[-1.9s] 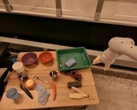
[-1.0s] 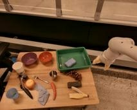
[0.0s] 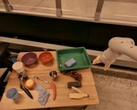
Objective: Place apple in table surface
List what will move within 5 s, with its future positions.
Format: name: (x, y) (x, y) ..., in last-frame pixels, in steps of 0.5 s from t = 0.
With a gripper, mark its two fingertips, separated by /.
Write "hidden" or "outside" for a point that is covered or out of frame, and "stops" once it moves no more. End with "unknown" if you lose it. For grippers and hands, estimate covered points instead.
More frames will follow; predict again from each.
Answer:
robot's right gripper: (94, 63)/(106, 69) (91, 64)/(103, 68) (76, 65)/(89, 66) (74, 65)/(87, 66) (70, 65)/(83, 66) (53, 65)/(66, 64) (41, 67)/(54, 65) (40, 67)/(53, 64) (28, 69)/(41, 65) (23, 73)/(36, 69) (23, 75)/(36, 71)

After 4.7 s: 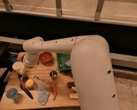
yellow-red apple: (30, 84) (30, 84) (30, 84) (30, 84) (31, 83) (33, 78) (35, 73) (42, 68) (45, 69) (45, 70) (45, 72)
robot's right gripper: (22, 74)/(36, 70) (25, 76)/(38, 73) (26, 81)/(39, 78) (24, 85)/(36, 82) (27, 85)/(36, 83) (32, 83)/(33, 83) (35, 75)/(36, 75) (42, 69)/(43, 69) (45, 70)/(46, 70) (45, 70)/(46, 70) (45, 71)/(47, 72)

